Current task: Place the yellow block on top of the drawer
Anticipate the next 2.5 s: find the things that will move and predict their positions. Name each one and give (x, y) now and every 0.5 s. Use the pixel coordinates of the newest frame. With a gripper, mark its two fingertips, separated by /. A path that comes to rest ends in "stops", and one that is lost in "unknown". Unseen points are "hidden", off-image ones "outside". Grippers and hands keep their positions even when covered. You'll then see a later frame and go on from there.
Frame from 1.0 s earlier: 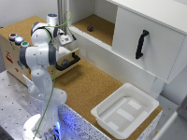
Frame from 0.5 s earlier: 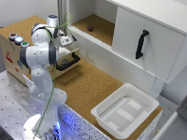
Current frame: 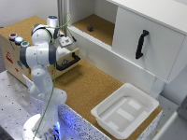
yellow block: hidden (54, 48) (53, 42) (51, 36) (49, 34) hidden
gripper: (57, 50)/(53, 52) (57, 48)/(53, 49) (56, 39)/(53, 40) (54, 33)/(51, 35) (51, 31)/(48, 33) (50, 31)/(47, 33)

